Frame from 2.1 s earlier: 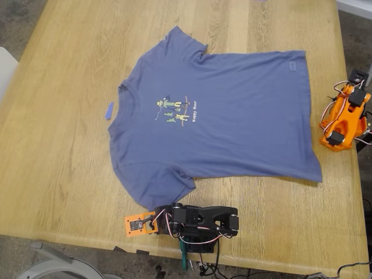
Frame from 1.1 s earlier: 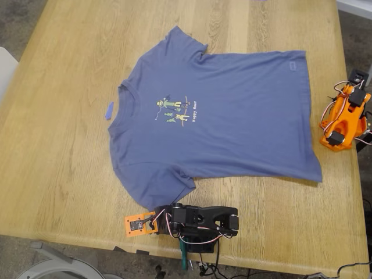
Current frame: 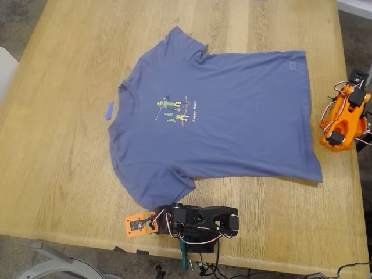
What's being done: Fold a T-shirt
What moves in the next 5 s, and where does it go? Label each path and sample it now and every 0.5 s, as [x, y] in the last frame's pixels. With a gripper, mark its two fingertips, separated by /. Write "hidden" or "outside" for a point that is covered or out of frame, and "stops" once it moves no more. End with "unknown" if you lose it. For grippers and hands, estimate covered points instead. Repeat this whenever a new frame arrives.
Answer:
left gripper: [157, 219]/[157, 215] [157, 219]/[157, 216] [153, 221]/[154, 214] [140, 230]/[145, 211] [137, 237]/[142, 203] [131, 223]/[146, 187] [128, 201]/[149, 171] [126, 186]/[148, 161] [120, 171]/[142, 149] [113, 164]/[135, 144] [104, 155]/[126, 136]
right gripper: [336, 99]/[339, 98] [329, 98]/[332, 96] [324, 96]/[327, 93] [325, 80]/[331, 78] [316, 64]/[330, 62] [299, 83]/[314, 68] [292, 97]/[296, 73] [275, 118]/[270, 94] [262, 125]/[257, 103] [249, 134]/[244, 114] [244, 142]/[239, 124]

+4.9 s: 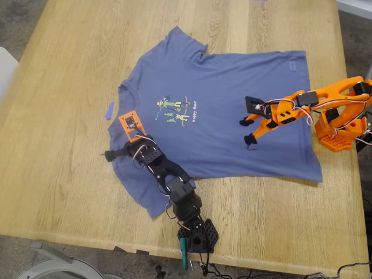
left gripper: [105, 156]/[127, 137] [100, 152]/[122, 134] [97, 154]/[119, 135] [99, 152]/[121, 135] [102, 150]/[122, 135] [102, 150]/[122, 135] [103, 149]/[121, 136] [109, 146]/[121, 137] [114, 143]/[121, 137] [118, 141]/[122, 138] [119, 141]/[123, 138]
right gripper: [245, 141]/[239, 123] [241, 145]/[236, 128] [241, 145]/[236, 128] [241, 145]/[236, 128] [241, 145]/[237, 127] [241, 144]/[237, 127] [241, 144]/[237, 127] [239, 143]/[236, 127] [237, 143]/[235, 127] [234, 144]/[233, 128] [229, 149]/[227, 133]

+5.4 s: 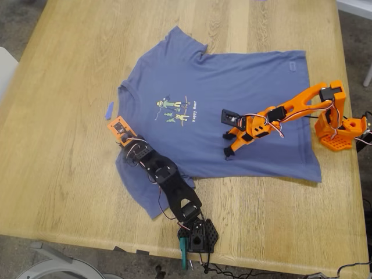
blue T-shirt: [209, 119] [210, 119] [211, 119] [213, 119] [214, 119] [215, 120] [216, 120] [217, 119] [220, 116] [223, 113] [226, 109]
left gripper: [120, 141]/[123, 138] [124, 140]/[127, 137] [131, 140]/[133, 138] [137, 141]/[140, 139] [142, 142]/[146, 140] [146, 145]/[149, 142] [152, 144]/[156, 142] [161, 138]/[165, 137] [172, 129]/[176, 128] [183, 120]/[187, 120] [194, 111]/[198, 111]
right gripper: [224, 153]/[223, 137] [221, 151]/[221, 135] [220, 151]/[220, 134] [220, 153]/[220, 136] [219, 155]/[219, 139] [219, 153]/[218, 140] [219, 150]/[218, 143] [220, 146]/[219, 143] [222, 137]/[221, 133] [224, 123]/[224, 120] [226, 110]/[226, 107]

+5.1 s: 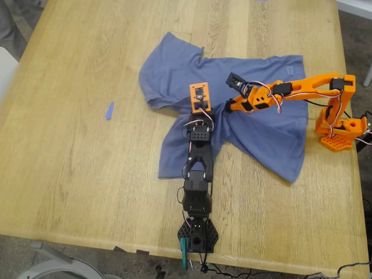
blue T-shirt: [227, 109] [232, 105] [241, 102] [246, 101] [252, 102] [255, 102] stops
left gripper: [196, 109]/[200, 109] [213, 108]/[216, 108] [245, 106]/[248, 107] [267, 111]/[271, 113] [282, 116]/[286, 119] [287, 120]/[293, 124] [282, 122]/[297, 130] [278, 124]/[300, 135] [277, 120]/[296, 134] [277, 120]/[292, 131] [278, 122]/[286, 127]
right gripper: [227, 107]/[227, 104] [232, 94]/[233, 91] [235, 85]/[235, 82] [238, 80]/[238, 77] [242, 81]/[243, 78] [245, 85]/[246, 82] stops

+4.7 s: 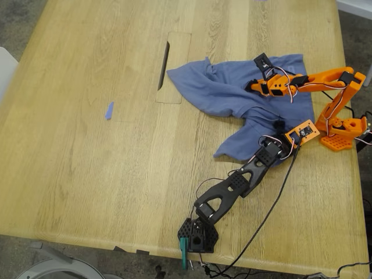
blue T-shirt: [256, 103] [255, 102] [253, 100] [246, 99] [239, 97] [234, 91] [232, 91] [231, 91] [233, 85] [241, 77] [246, 77]
left gripper: [278, 121]/[291, 130] [277, 122]/[283, 126] [272, 119]/[275, 121] [261, 113]/[265, 116] [249, 104]/[253, 106] [241, 91]/[245, 92] [235, 85]/[239, 87] [228, 79]/[233, 81] [226, 70]/[230, 72] [228, 58]/[233, 60] [230, 51]/[236, 53]
right gripper: [247, 87]/[248, 84] [247, 87]/[248, 84] [247, 86]/[248, 83] [247, 82]/[248, 79] [246, 73]/[247, 70] [244, 59]/[245, 56] [248, 46]/[250, 43] [253, 33]/[255, 30] [261, 20]/[263, 16] [274, 8]/[277, 5] [290, 2]/[294, 0]

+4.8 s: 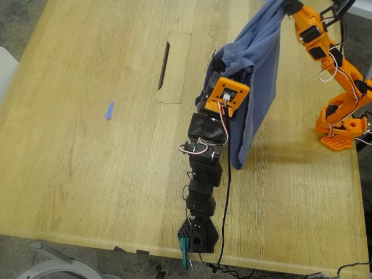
blue T-shirt: [245, 78] [248, 76] [252, 77] [272, 87] [292, 98] [294, 110] [285, 117] [270, 128] [263, 137] [255, 144] [249, 148]
left gripper: [229, 53]/[235, 55] [232, 48]/[238, 49] [233, 49]/[239, 51] [257, 68]/[263, 71] [281, 87]/[287, 92] [291, 105]/[296, 110] [276, 108]/[281, 113] [256, 112]/[261, 116] [245, 119]/[251, 123] [233, 127]/[238, 130] [224, 133]/[229, 135]
right gripper: [284, 3]/[288, 1] [299, 0]/[303, 0] [303, 0]/[307, 0] [321, 4]/[324, 2] [338, 8]/[341, 4] [336, 22]/[338, 18] [333, 37]/[335, 32] [317, 56]/[319, 51] [306, 71]/[307, 66] [284, 86]/[285, 81] [263, 95]/[263, 90]

